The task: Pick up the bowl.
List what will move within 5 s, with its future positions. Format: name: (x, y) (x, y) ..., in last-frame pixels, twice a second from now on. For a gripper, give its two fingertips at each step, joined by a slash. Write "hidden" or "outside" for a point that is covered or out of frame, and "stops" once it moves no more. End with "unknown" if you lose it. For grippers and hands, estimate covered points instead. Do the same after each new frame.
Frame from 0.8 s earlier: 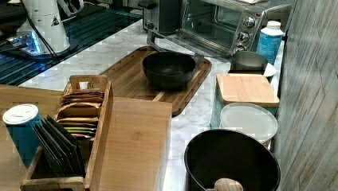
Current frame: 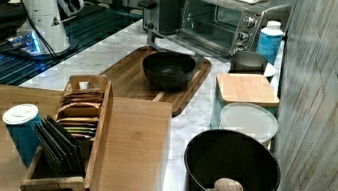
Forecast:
black bowl: (169, 70) (169, 70) (169, 70) (169, 70) (169, 70) (169, 70) (169, 70) (166, 69) (162, 67) (160, 60) (173, 35)
robot gripper: outside (119, 12)/(147, 13) (121, 23)/(150, 23) (124, 37)/(152, 34) (125, 49)/(154, 45) (124, 59)/(153, 55) (122, 69)/(152, 65) (124, 71)/(147, 68) (128, 69)/(140, 67) (132, 68)/(135, 65) outside

